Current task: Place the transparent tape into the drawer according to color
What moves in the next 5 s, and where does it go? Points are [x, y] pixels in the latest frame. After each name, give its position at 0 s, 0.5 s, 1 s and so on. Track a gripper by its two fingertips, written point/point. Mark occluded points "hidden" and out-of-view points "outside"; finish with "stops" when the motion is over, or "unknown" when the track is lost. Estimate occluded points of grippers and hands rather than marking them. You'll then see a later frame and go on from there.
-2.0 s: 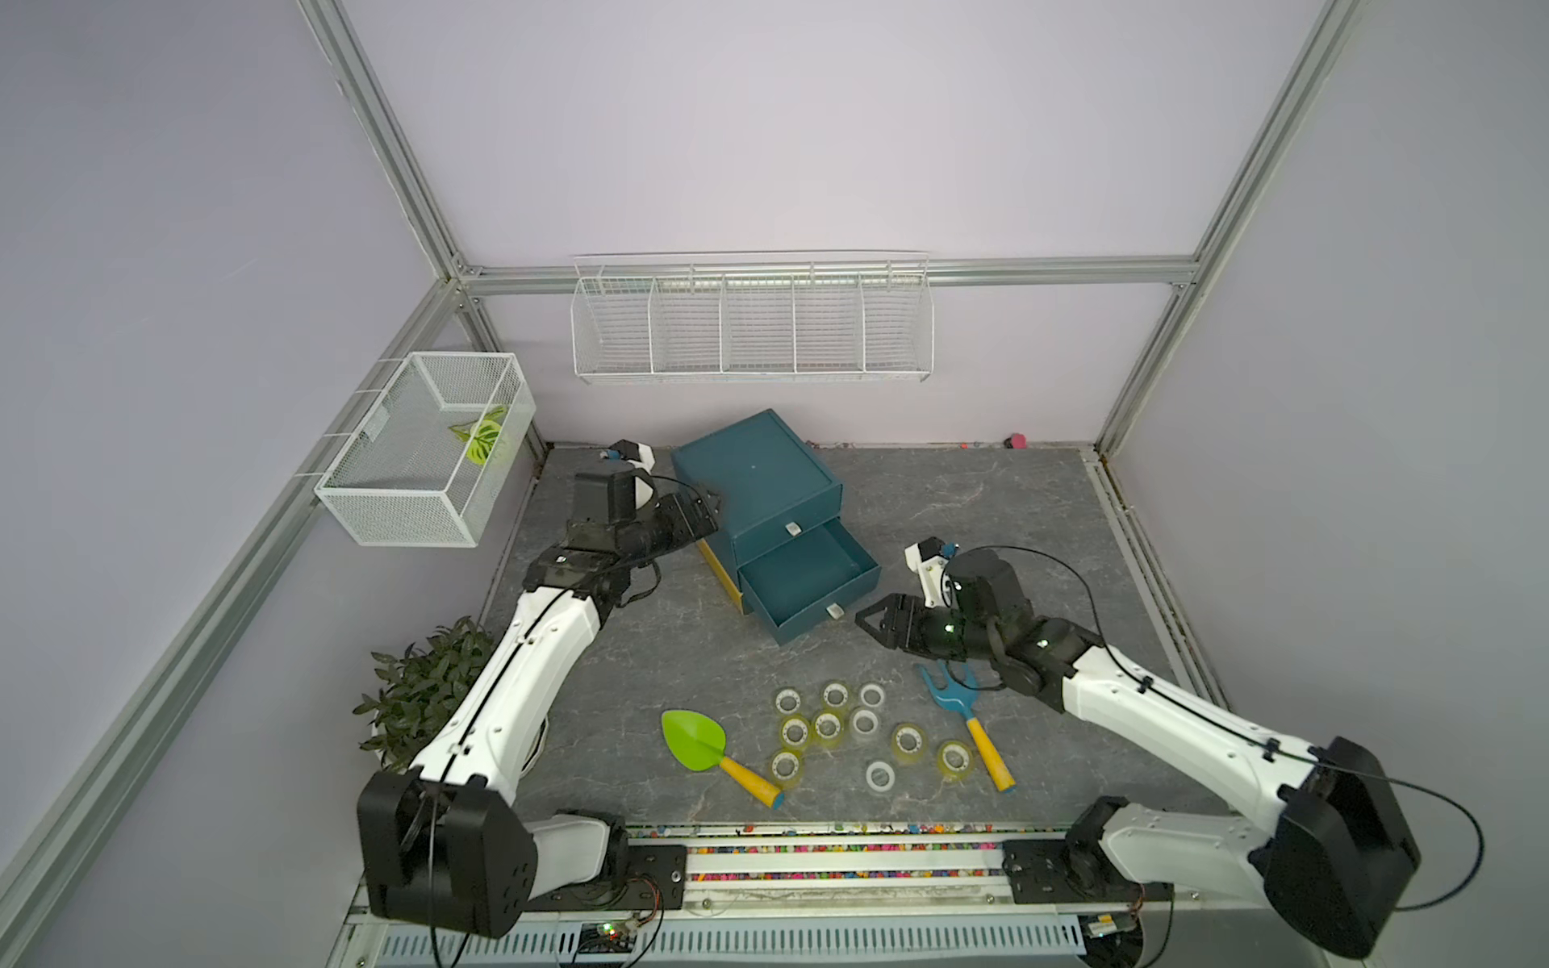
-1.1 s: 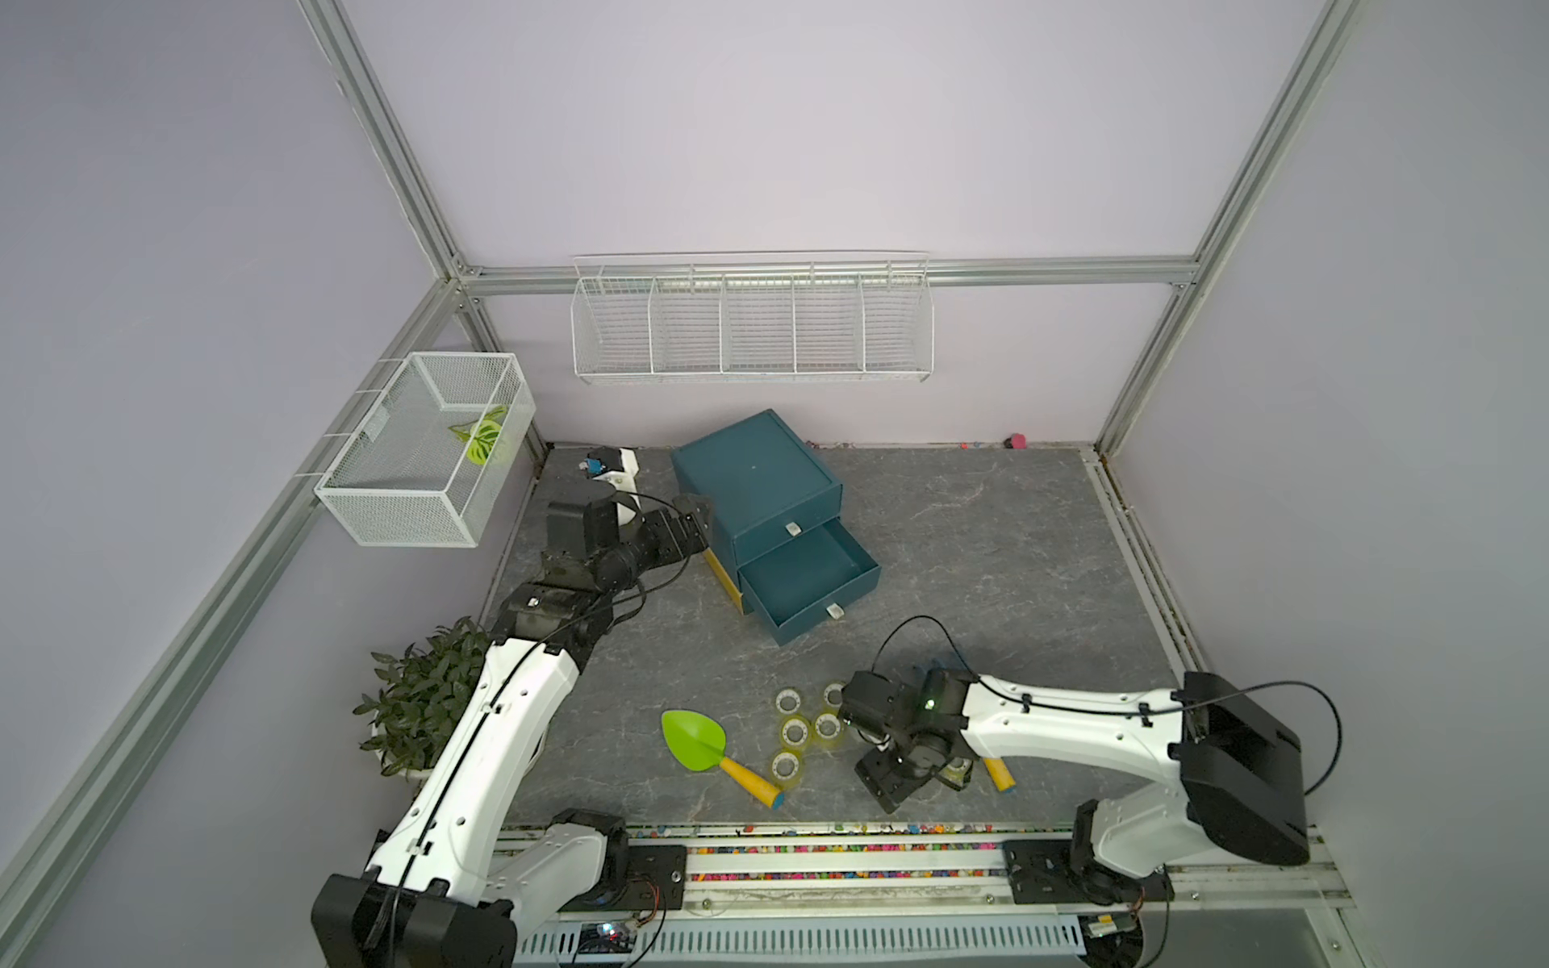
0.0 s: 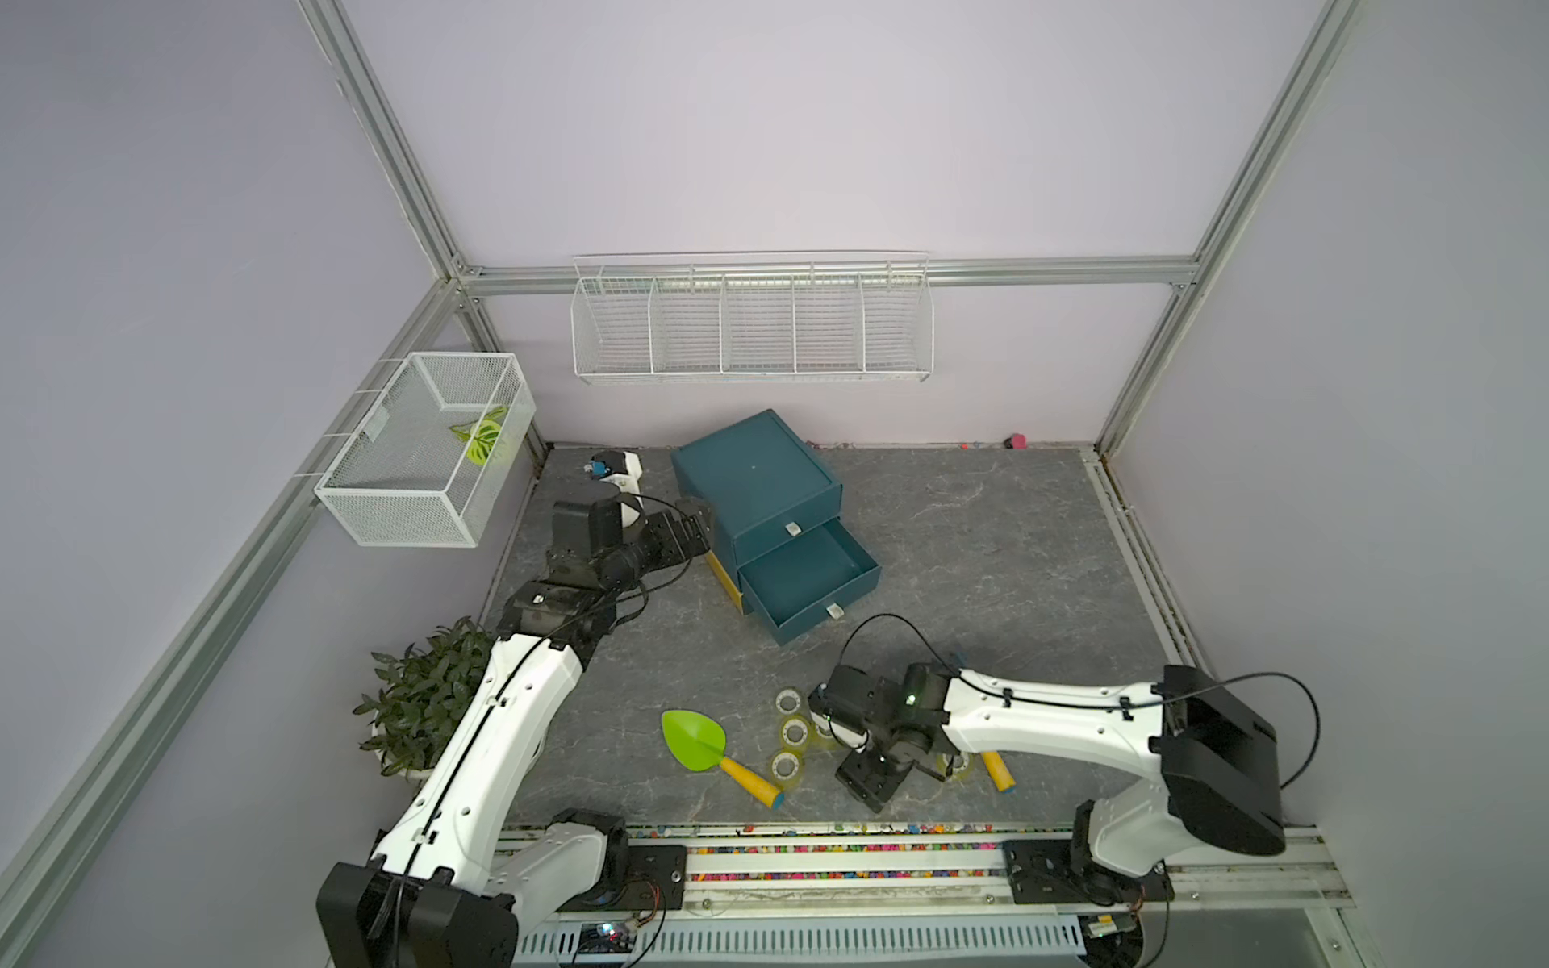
left gripper: [709, 513]/[714, 542] [709, 513]/[714, 542] [709, 513]/[714, 542] [709, 514]/[714, 543] [710, 515]/[714, 544] [712, 516]/[717, 545] [714, 518]/[719, 547] [714, 518]/[719, 547] [751, 550]/[752, 581] [822, 624]/[814, 656] [862, 691]/[847, 716]
right gripper: [842, 774]/[871, 806] [848, 780]/[877, 808] [860, 787]/[886, 811] [870, 779]/[894, 801] [865, 734]/[888, 756] [825, 610]/[844, 632] [802, 574]/[820, 596] [821, 588]/[841, 613] [873, 635]/[893, 664] [910, 669]/[925, 701] [933, 659]/[944, 692]

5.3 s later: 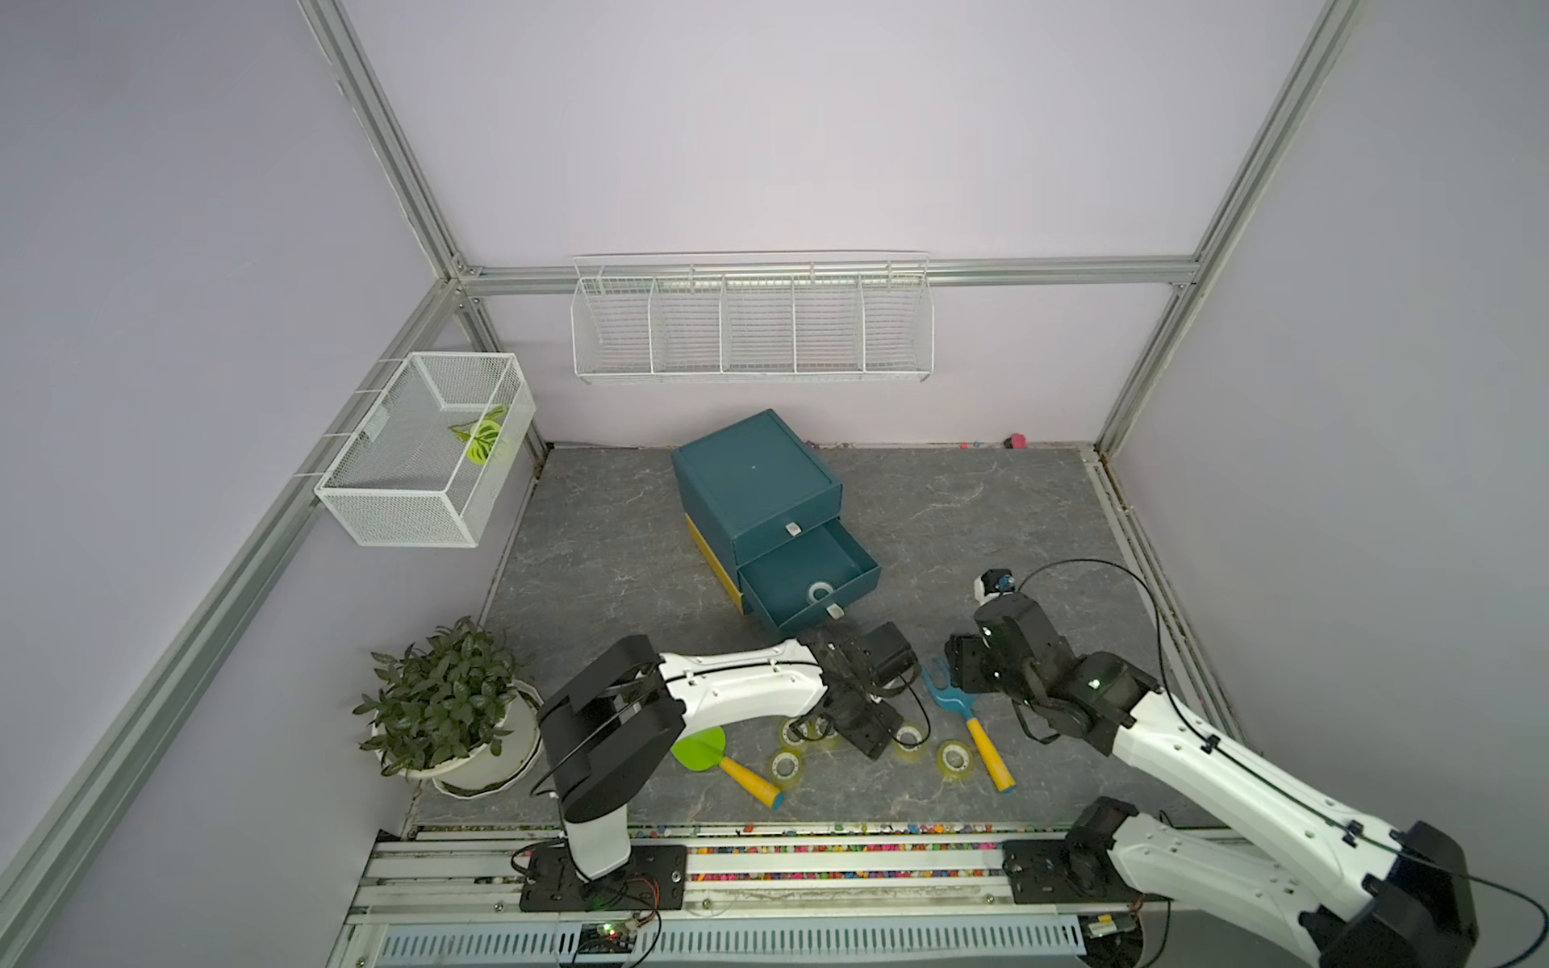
left gripper: [886, 731]/[867, 753] [883, 723]/[868, 740] [879, 680]/[864, 696] [831, 590]/[814, 605] [824, 590]/[805, 603] [828, 594]/[802, 608] [824, 586]/[806, 613] [803, 595]/[794, 629] [793, 602]/[786, 635] [783, 591]/[776, 625] [763, 568]/[756, 602]
right gripper: [946, 653]/[956, 687] [949, 649]/[959, 685] [948, 649]/[958, 685] [943, 648]/[953, 684] [926, 644]/[937, 679] [893, 666]/[912, 698] [870, 695]/[891, 724] [856, 699]/[878, 727] [854, 698]/[874, 723] [849, 671]/[865, 693] [829, 600]/[844, 621]

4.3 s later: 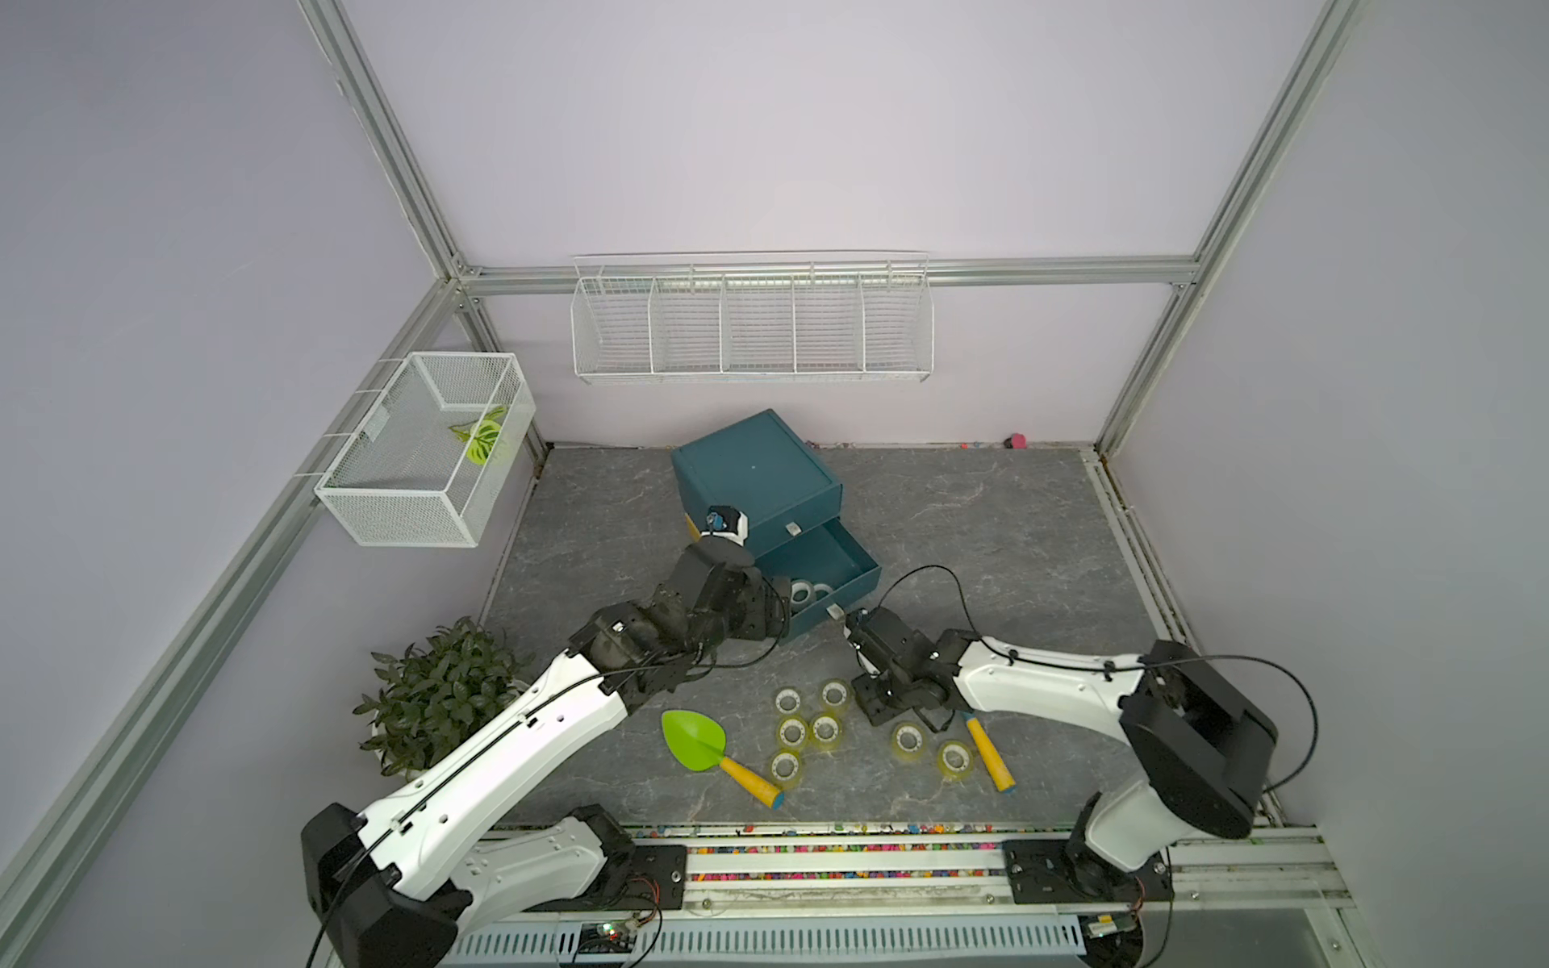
clear tape roll: [821, 593] [821, 593] [821, 593] [823, 590] [823, 590] [801, 563] hidden hidden hidden hidden hidden
clear tape roll: [799, 593] [799, 593] [799, 593] [799, 593] [799, 593] [778, 569] hidden hidden hidden hidden hidden
teal drawer: [808, 581] [808, 581] [808, 581] [808, 581] [808, 581] [793, 562] [782, 547] stops
left gripper: [791, 600]/[784, 634] [771, 577]/[764, 611] [750, 548]/[743, 582] [736, 508]/[731, 539] [738, 506]/[733, 537] stops
right gripper: [857, 699]/[874, 721] [837, 628]/[852, 650] [817, 571]/[832, 594] [830, 580]/[847, 608] [844, 619]/[863, 646] [812, 585]/[830, 610] [793, 563]/[808, 589] [793, 572]/[808, 596] [795, 584]/[808, 603] stops

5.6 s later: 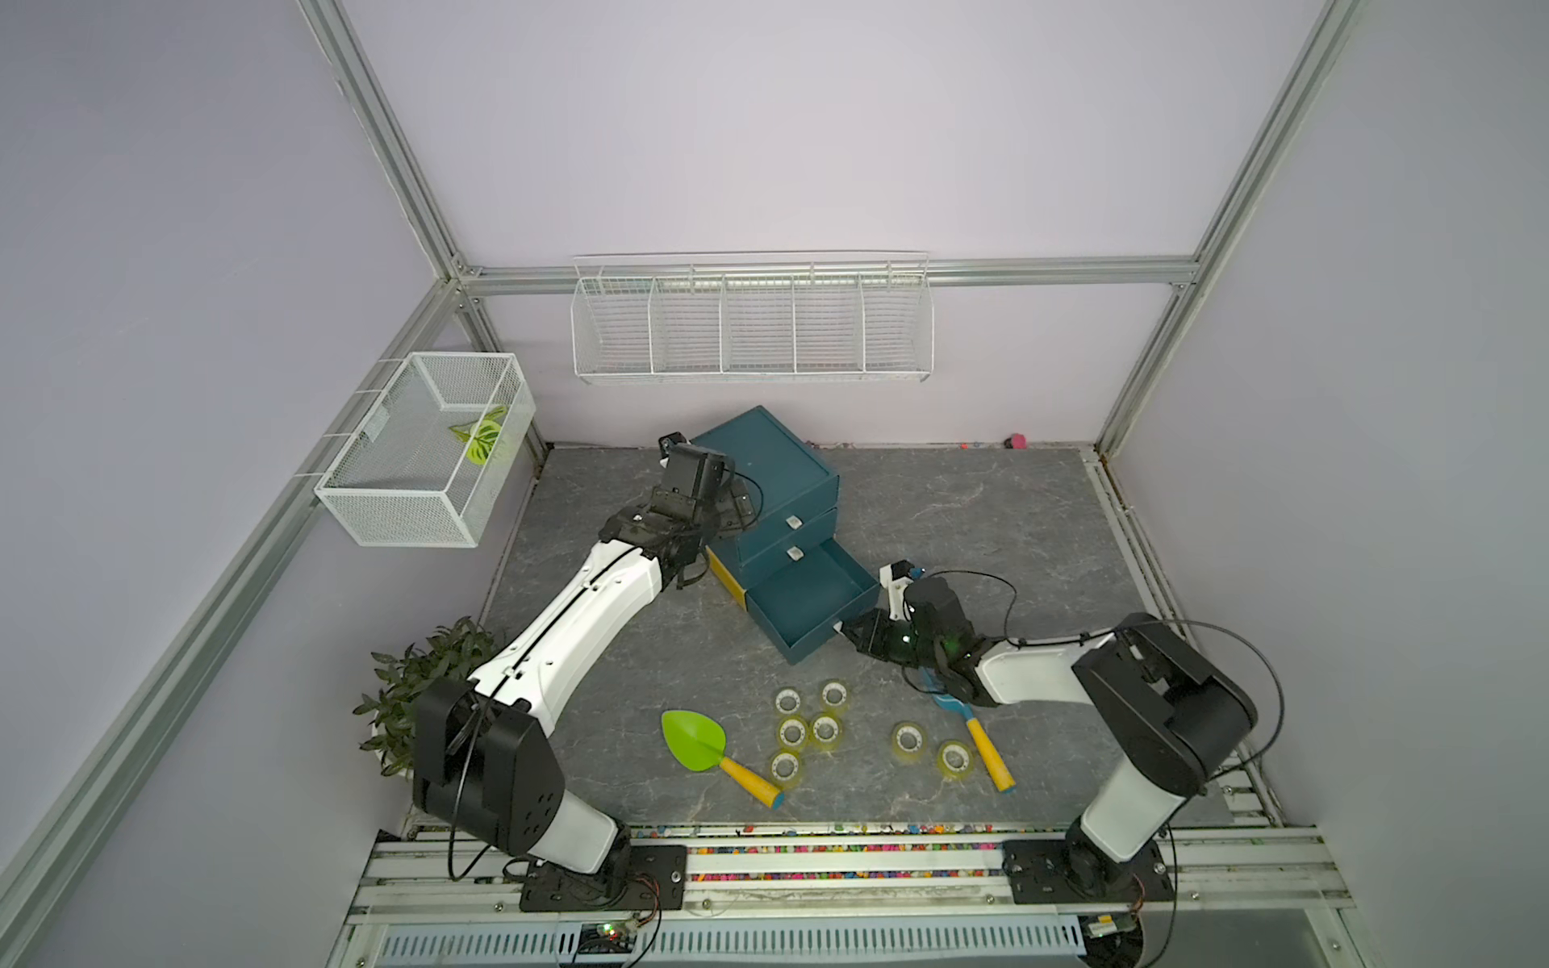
yellow tape roll: [908, 743] [908, 743] [908, 743] hidden hidden hidden [823, 617] stops
left gripper: [748, 499]/[743, 530] [745, 511]/[742, 543] [741, 529]/[739, 563] [738, 550]/[735, 584] [736, 553]/[734, 587] [738, 559]/[736, 593] [738, 559]/[736, 593] [738, 559]/[736, 593] [770, 603]/[768, 639] [802, 666]/[796, 701] [806, 692]/[797, 724]
right gripper: [837, 624]/[852, 641] [860, 669]/[876, 691] [882, 715]/[900, 743] [880, 740]/[901, 769] [869, 721]/[886, 743] [821, 601]/[838, 623] [812, 597]/[829, 619] [840, 602]/[859, 628] [886, 684]/[907, 713] [901, 711]/[921, 741] [905, 712]/[924, 741]

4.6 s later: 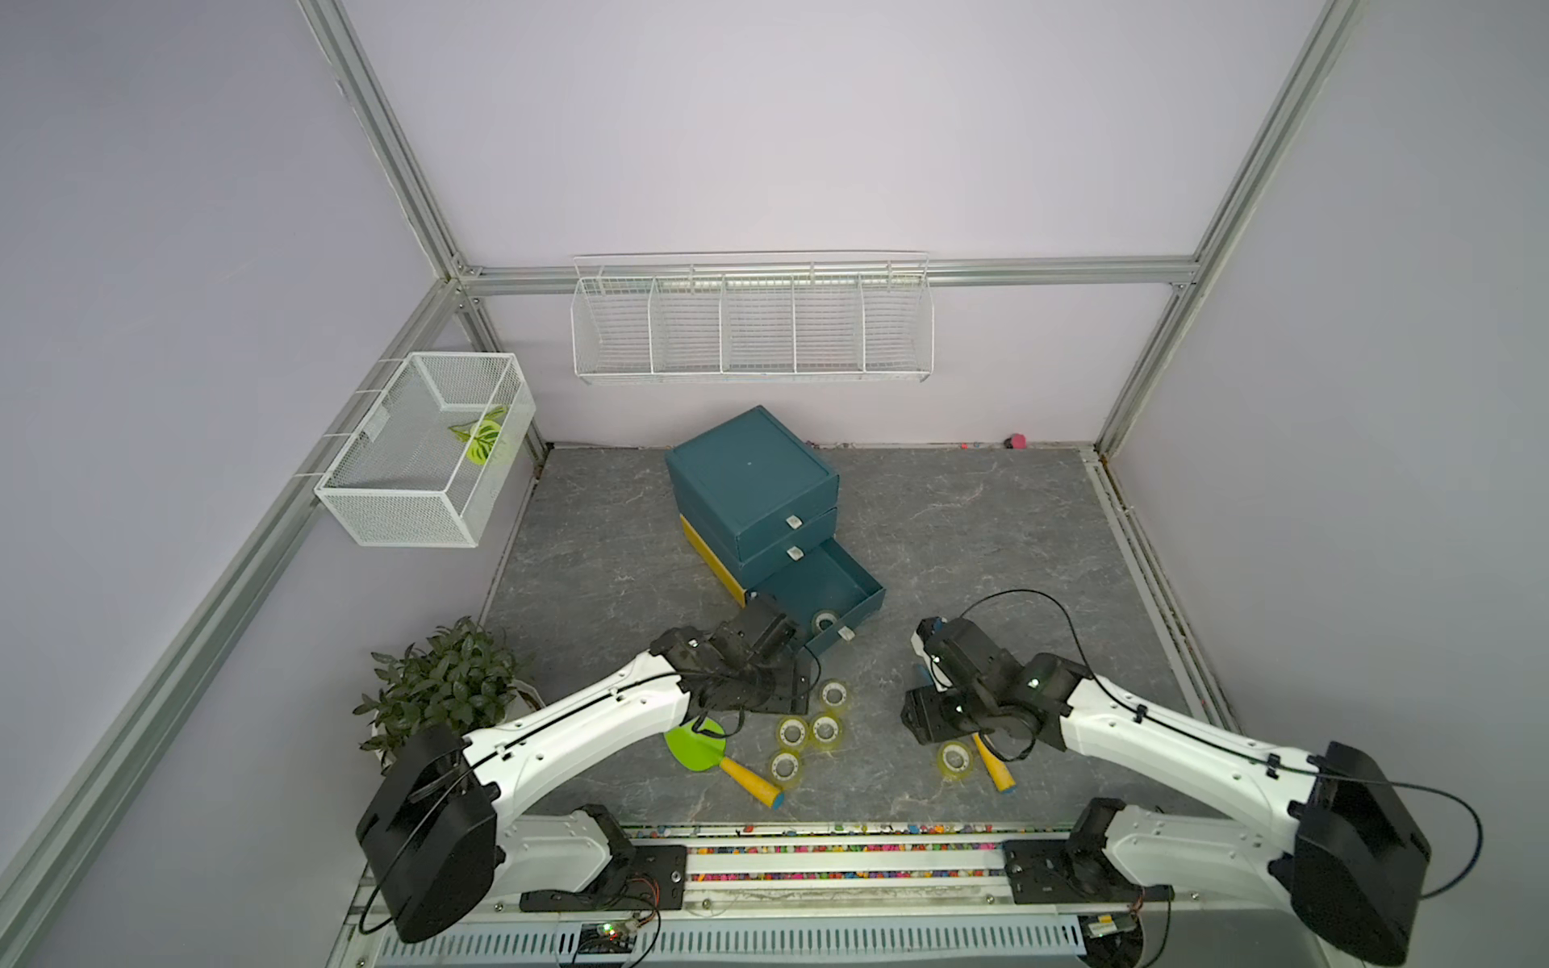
left gripper: [808, 680]/[801, 714] [806, 695]/[796, 726] [804, 698]/[791, 720] [800, 696]/[785, 715] [815, 647]/[800, 663] [825, 621]/[808, 632] [832, 609]/[811, 617] [836, 604]/[809, 615] [809, 592]/[795, 618] stops

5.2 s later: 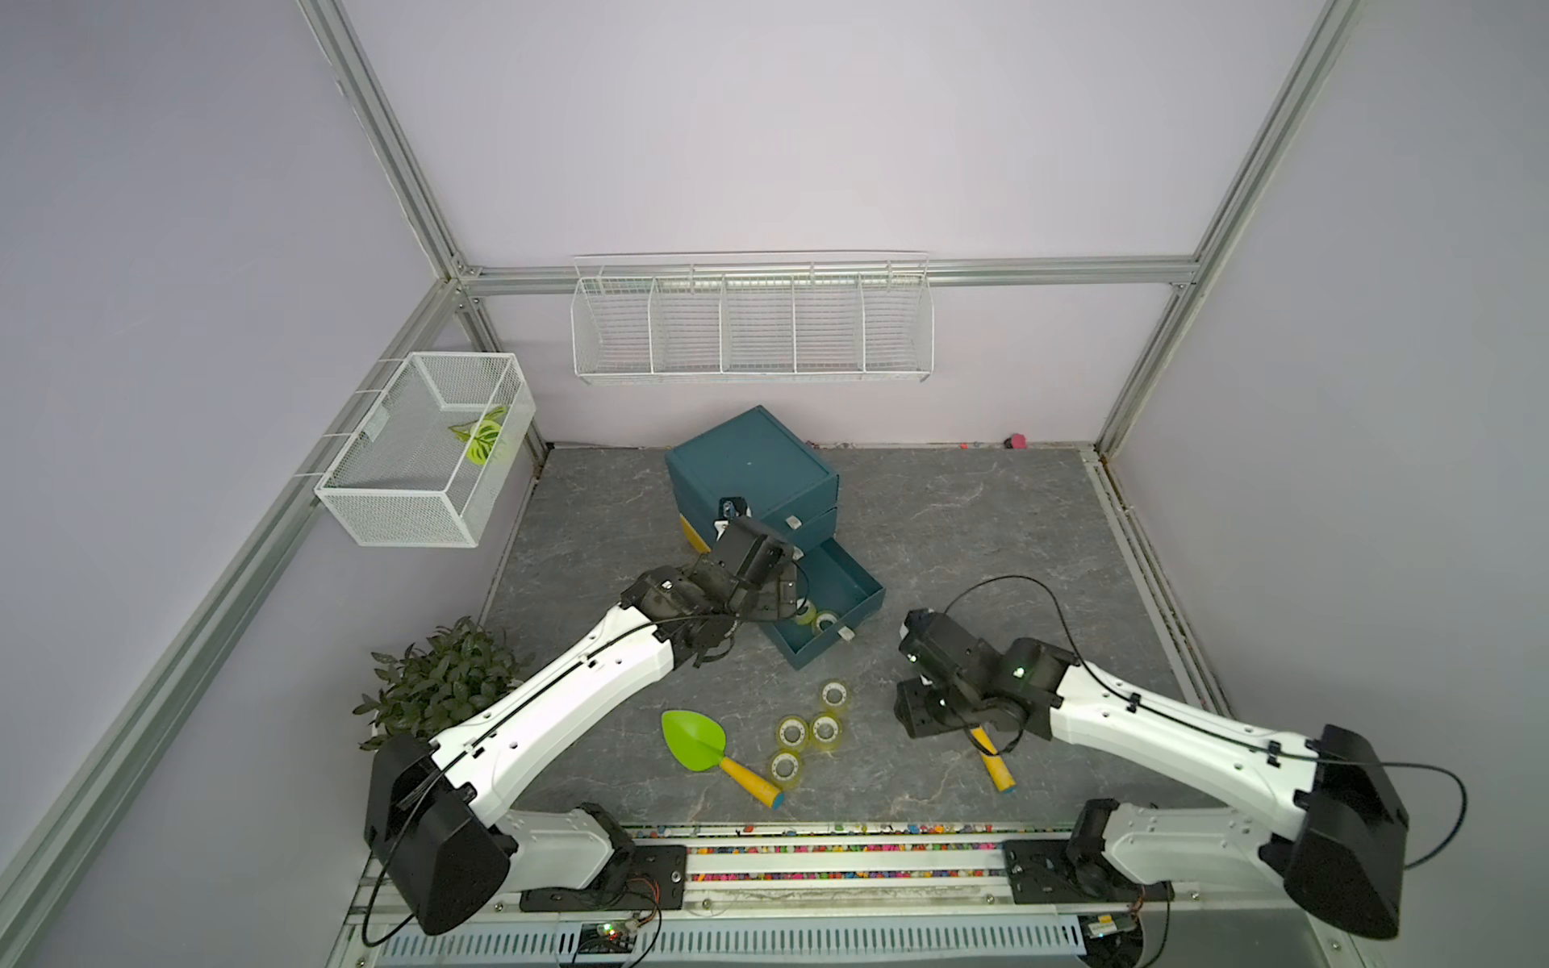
left gripper: [799, 588]/[789, 620] [798, 591]/[788, 623] [793, 600]/[783, 632] [795, 621]/[787, 652] [808, 670]/[797, 700] [817, 724]/[799, 748] [816, 728]/[796, 746] [807, 730]/[787, 745] [804, 711]/[785, 725] [821, 657]/[802, 671] [843, 597]/[824, 609]
right gripper: [898, 714]/[915, 736] [853, 621]/[870, 647] [823, 584]/[837, 610] [828, 594]/[845, 622] [847, 616]/[866, 645] [864, 632]/[883, 661] [865, 630]/[885, 659] [864, 629]/[883, 658] [866, 629]/[885, 658] [873, 633]/[891, 663] [881, 640]/[898, 671]

